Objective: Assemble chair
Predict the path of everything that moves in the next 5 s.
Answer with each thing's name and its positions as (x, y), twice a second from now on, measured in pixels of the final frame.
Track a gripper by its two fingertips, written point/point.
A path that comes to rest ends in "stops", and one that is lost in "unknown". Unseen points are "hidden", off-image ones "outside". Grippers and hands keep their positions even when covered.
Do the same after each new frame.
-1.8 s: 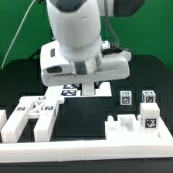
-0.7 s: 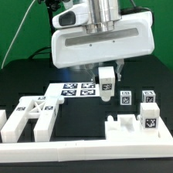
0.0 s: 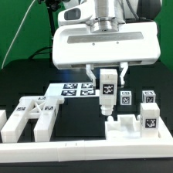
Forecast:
white chair leg: (108, 91) (112, 107) (117, 114) (118, 116) (117, 117) (117, 119) (117, 119) (117, 119) (115, 119) (114, 119) (115, 120)
gripper: (100, 88)/(115, 87) (98, 102)/(113, 101) (111, 111)/(125, 110) (108, 118)/(122, 117) (102, 118)/(129, 117) (99, 119)/(132, 117) (98, 107)/(133, 104) (103, 115)/(137, 110) (102, 115)/(127, 111) (108, 113)/(122, 113) (114, 111)/(120, 116)

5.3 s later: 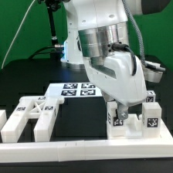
gripper: (113, 111)/(121, 117) (99, 113)/(129, 115) (96, 116)/(129, 114) (104, 115)/(124, 115) (112, 112)/(123, 115) (118, 112)/(121, 119) (107, 113)/(134, 119) (101, 118)/(135, 118) (108, 118)/(128, 119) (113, 115)/(122, 120) (114, 115)/(118, 121)

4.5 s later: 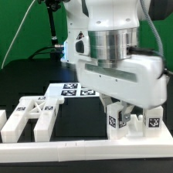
gripper: (113, 115)/(122, 120) (114, 115)/(118, 121) (104, 114)/(129, 121) (98, 117)/(131, 119) (107, 119)/(128, 119) (111, 117)/(124, 120) (119, 115)/(121, 122) (118, 116)/(118, 122) (116, 99)/(118, 112) (115, 94)/(118, 105) (111, 88)/(124, 96)

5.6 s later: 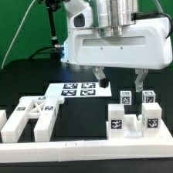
white chair leg: (116, 122) (116, 122) (116, 122) (117, 122) (115, 122) (112, 122) (112, 122) (115, 122) (117, 122) (117, 122) (115, 122)
white chair seat: (133, 131) (133, 131) (133, 131) (133, 131) (131, 131) (128, 131) (127, 130) (130, 131) (133, 131) (133, 131) (131, 131)
white chair leg: (152, 121) (152, 121) (152, 121) (152, 121) (150, 120) (147, 120) (146, 119) (150, 120) (152, 121) (152, 121) (150, 121)
gripper: (106, 87)/(135, 90) (94, 98)/(126, 96) (86, 121)/(117, 119) (88, 129)/(120, 127) (98, 129)/(109, 128) (103, 128)/(104, 128) (102, 127)/(102, 127) (81, 128)/(105, 128) (86, 127)/(117, 126) (88, 134)/(118, 133) (101, 134)/(105, 134)

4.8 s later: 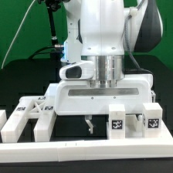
white chair leg: (117, 122) (112, 122) (112, 122) (77, 95) (76, 85) (80, 99) (81, 113) (78, 112) (78, 114) (81, 116) (84, 117)
white chair seat: (133, 131) (129, 131) (129, 131) (92, 105) (92, 89) (94, 93) (94, 96) (90, 94) (90, 96) (92, 97) (95, 98)
white chair leg: (152, 121) (147, 121) (147, 121) (111, 94) (111, 84) (113, 97) (112, 112) (107, 112) (107, 114) (109, 116) (112, 117)
gripper: (93, 134)/(112, 133) (102, 134)/(104, 133) (102, 134)/(104, 133) (68, 105)/(70, 105) (68, 85)/(70, 85) (72, 87)/(74, 87) (74, 93)/(75, 93) (72, 89)/(73, 89) (72, 95)/(73, 95) (74, 96)/(75, 96) (69, 96)/(79, 96)

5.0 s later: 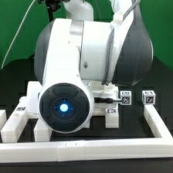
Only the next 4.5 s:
white chair leg: (84, 117) (86, 117) (86, 117) (86, 117) (87, 117) (83, 123) (82, 124) stops
white chair seat: (95, 98) (97, 98) (97, 98) (97, 98) (94, 97) (90, 100) stops
white chair leg: (112, 117) (115, 117) (115, 117) (115, 117) (112, 117) (109, 119) stops
gripper: (69, 96)/(79, 96) (61, 96)/(86, 98) (61, 97)/(86, 98) (59, 96)/(85, 98) (55, 95)/(83, 95) (44, 93)/(74, 93) (31, 88)/(62, 88) (28, 90)/(60, 91) (25, 97)/(54, 97) (26, 99)/(55, 99)

